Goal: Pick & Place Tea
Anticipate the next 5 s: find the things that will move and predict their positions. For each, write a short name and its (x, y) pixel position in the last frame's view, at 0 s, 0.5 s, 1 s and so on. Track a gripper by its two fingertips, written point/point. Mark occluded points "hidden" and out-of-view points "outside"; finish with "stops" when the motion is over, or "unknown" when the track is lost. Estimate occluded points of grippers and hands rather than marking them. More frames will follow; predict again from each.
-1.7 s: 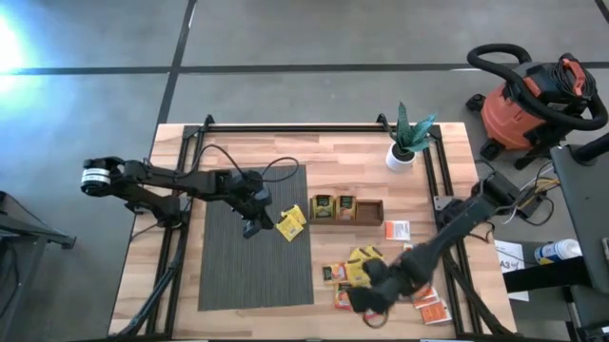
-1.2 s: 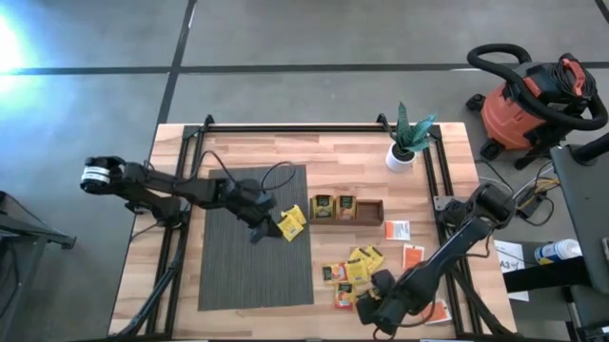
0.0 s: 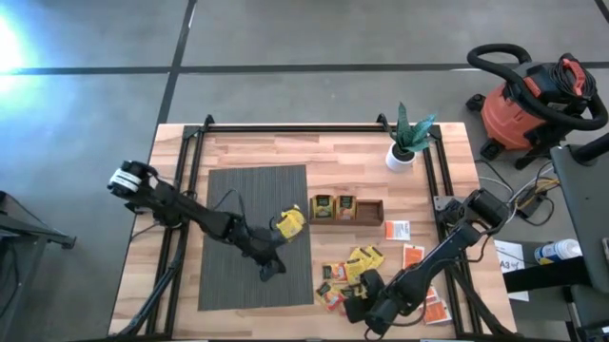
yellow and red tea bag: (329, 296) (326, 296) (323, 296) (320, 296) (315, 296) (311, 296) stops
yellow and red tea bag: (351, 294) (345, 292) (339, 291) (334, 289) (332, 287) (333, 285) (333, 285) (333, 284) (333, 283) (350, 262) (354, 225)
robot's left gripper: (286, 270)/(287, 273) (317, 293)/(317, 296) (324, 300)/(324, 303) (323, 297)/(323, 300) (319, 297)/(320, 301) (327, 296)/(328, 299) (327, 295)/(328, 298) (327, 294)/(328, 298) (328, 294)/(328, 297) (327, 270)/(328, 274) (308, 213)/(310, 216)
robot's right gripper: (354, 309)/(363, 306) (348, 303)/(357, 300) (339, 296)/(346, 294) (335, 296)/(341, 294) (338, 295)/(345, 291) (341, 292)/(349, 288) (338, 298)/(346, 294) (336, 296)/(342, 292) (338, 292)/(338, 292) (353, 270)/(353, 270) (360, 220)/(360, 220)

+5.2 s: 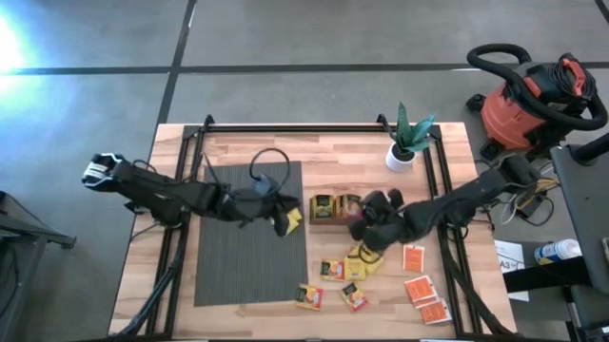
robot's left gripper: (298, 198)/(300, 201) (289, 191)/(291, 193) (290, 189)/(292, 192) (290, 189)/(292, 192) (290, 189)/(292, 192) (289, 190)/(291, 193) (287, 199)/(288, 202) (294, 209)/(296, 212) (296, 217)/(298, 220) stops
robot's right gripper: (358, 204)/(358, 203) (353, 199)/(353, 199) (347, 204)/(347, 203) (347, 198)/(347, 198) (347, 199)/(349, 198) (343, 206)/(349, 201) (371, 224)/(375, 220) (400, 273)/(405, 270) (424, 311)/(431, 308) (432, 325)/(438, 320) (407, 299)/(411, 294)

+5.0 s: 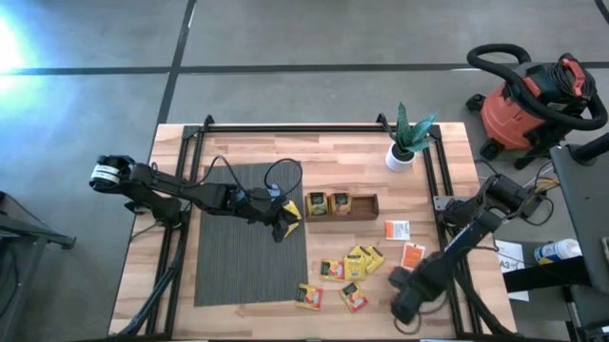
yellow tea bag: (361, 258) (351, 255) (351, 255) (351, 255) (351, 255) (351, 255) hidden hidden (346, 259) stops
yellow tea bag: (371, 257) (352, 247) (352, 247) (352, 247) (352, 247) (352, 247) hidden hidden hidden (342, 250) (342, 250)
orange and white tea bag: hidden (372, 235) (372, 235) (372, 235) (372, 235) (372, 235) (370, 235) (365, 234) (354, 232) stops
orange and white tea bag: hidden (373, 242) (373, 242) (373, 242) (373, 242) (373, 242) (371, 242) (365, 242) (353, 239) stops
orange and white tea bag: hidden (382, 258) (382, 258) (382, 258) (379, 258) (374, 257) (371, 256) (368, 253) (367, 234) (367, 204) (359, 219)
robot's left gripper: (297, 218)/(298, 221) (299, 218)/(300, 221) (317, 222)/(318, 225) (343, 244)/(343, 247) (356, 257)/(356, 261) (358, 260)/(358, 263) (358, 259)/(358, 262) (358, 257)/(358, 261) (357, 239)/(358, 244) (331, 217)/(333, 221) (320, 217)/(322, 221)
robot's right gripper: (407, 299)/(411, 294) (378, 271)/(382, 267) (392, 282)/(399, 280) (390, 275)/(398, 273) (391, 260)/(399, 259) (382, 260)/(389, 259) (375, 257)/(378, 257) (377, 257)/(377, 257) (377, 234)/(377, 234) (371, 206)/(371, 206) (368, 223)/(368, 223)

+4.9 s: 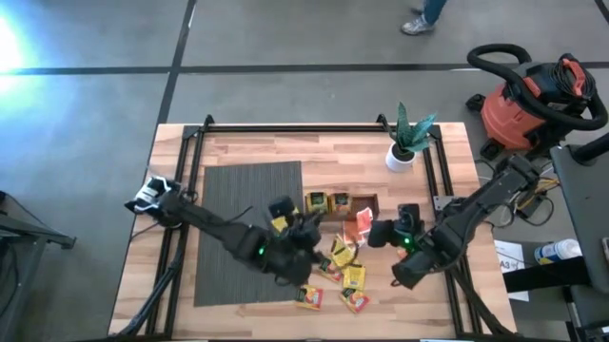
orange and white tea bag: (364, 220) (339, 216) (336, 207) (332, 206) (332, 206) (336, 208) (341, 220) (351, 247) (356, 246) (362, 244) (369, 227)
robot's left gripper: (320, 210)/(322, 214) (324, 228)/(326, 233) (324, 218)/(330, 228) (326, 205)/(333, 214) (326, 201)/(332, 209) (329, 205)/(330, 206) (336, 225)/(336, 226) (351, 253)/(351, 253) (359, 253)/(359, 253) (362, 249)/(362, 249) (353, 235)/(354, 240)
robot's right gripper: (372, 221)/(372, 221) (350, 217)/(350, 217) (346, 209)/(346, 209) (342, 208)/(342, 208) (341, 210)/(341, 210) (340, 210)/(340, 210) (356, 230)/(357, 228) (365, 246)/(365, 243) (369, 249)/(370, 241) (368, 247)/(369, 240) (366, 234)/(366, 234)

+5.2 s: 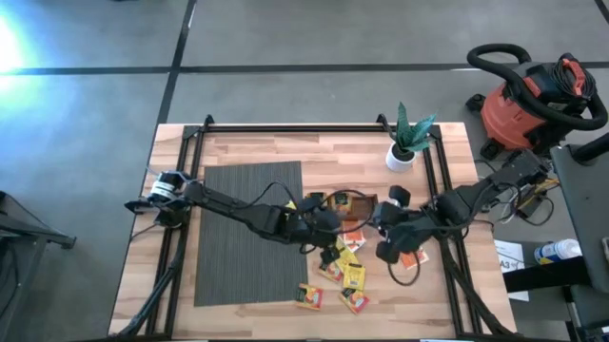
orange and white tea bag: (412, 255) (412, 255) (412, 255) (412, 255) (412, 255) (412, 255) (412, 255) (412, 255) hidden (371, 261) (371, 261)
orange and white tea bag: (372, 220) (362, 195) (363, 202) (361, 200) (360, 197) stops
robot's left gripper: (339, 223)/(342, 231) (307, 212)/(310, 219) (289, 197)/(291, 203) (288, 196)/(290, 203) (286, 198)/(289, 204) (281, 205)/(284, 211) (272, 224)/(275, 229) (283, 233)/(285, 238) (298, 251)/(300, 257) (300, 253)/(302, 259) (334, 257)/(335, 264)
robot's right gripper: (368, 223)/(368, 223) (362, 199)/(362, 199) (362, 198)/(362, 198) (362, 201)/(362, 201) (360, 194)/(360, 191) (353, 182)/(355, 175) (342, 192)/(345, 185) (384, 244)/(388, 240) (404, 253)/(410, 251) (371, 263)/(375, 261) (389, 253)/(394, 251)

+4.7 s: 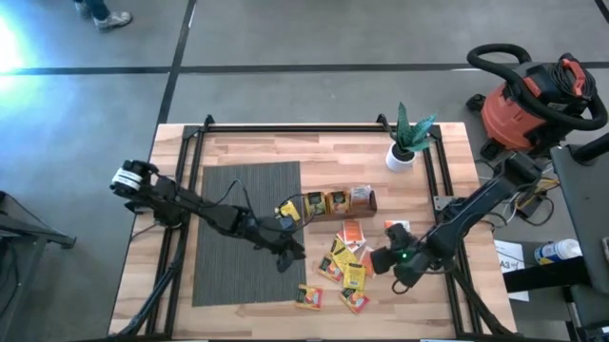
orange and white tea bag: (371, 261) (370, 261) (369, 261) (368, 262) (367, 251) (361, 215) (350, 191) (342, 185) (339, 186) (339, 190) (347, 195)
robot's left gripper: (305, 251)/(307, 257) (348, 264)/(350, 271) (356, 263)/(358, 270) (355, 259)/(357, 266) (352, 253)/(354, 261) (350, 213)/(354, 222) (336, 204)/(342, 213) (331, 190)/(338, 197) (331, 185)/(337, 192) (334, 188)/(334, 188) (343, 199)/(343, 200)
robot's right gripper: (374, 256)/(378, 255) (385, 256)/(390, 254) (376, 257)/(384, 255) (375, 258)/(378, 257) (374, 251)/(374, 251) (375, 212)/(375, 212) (365, 192)/(365, 192) (352, 185)/(352, 185) (345, 191)/(346, 191) (344, 198)/(344, 198) (358, 210)/(361, 203)

